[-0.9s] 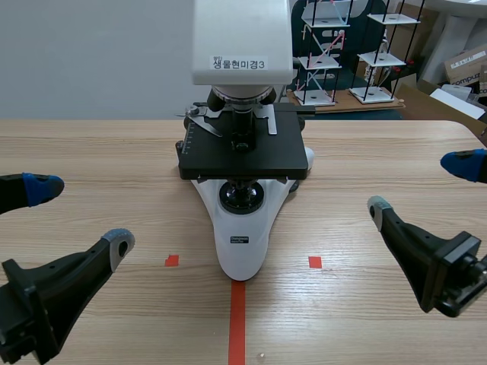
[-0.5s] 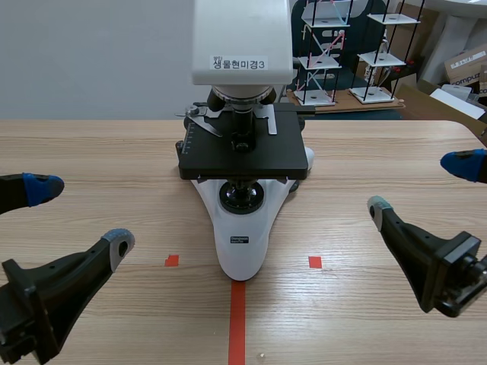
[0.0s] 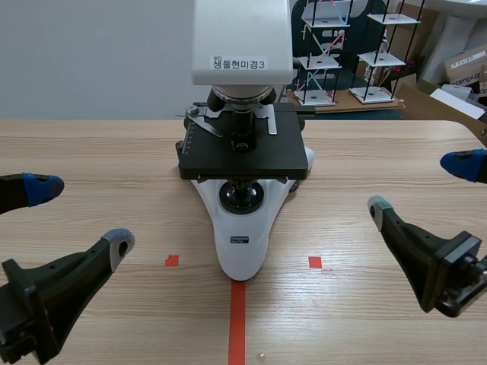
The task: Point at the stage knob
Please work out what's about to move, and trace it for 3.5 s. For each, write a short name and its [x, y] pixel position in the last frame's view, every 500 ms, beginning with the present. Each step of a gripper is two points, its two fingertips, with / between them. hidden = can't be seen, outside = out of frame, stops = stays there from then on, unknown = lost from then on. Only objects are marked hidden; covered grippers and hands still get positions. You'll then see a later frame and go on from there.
robot's right gripper: [388, 203]/[457, 163] [421, 207]/[421, 207] [352, 191]/[353, 191] [335, 169]/[335, 169] stops

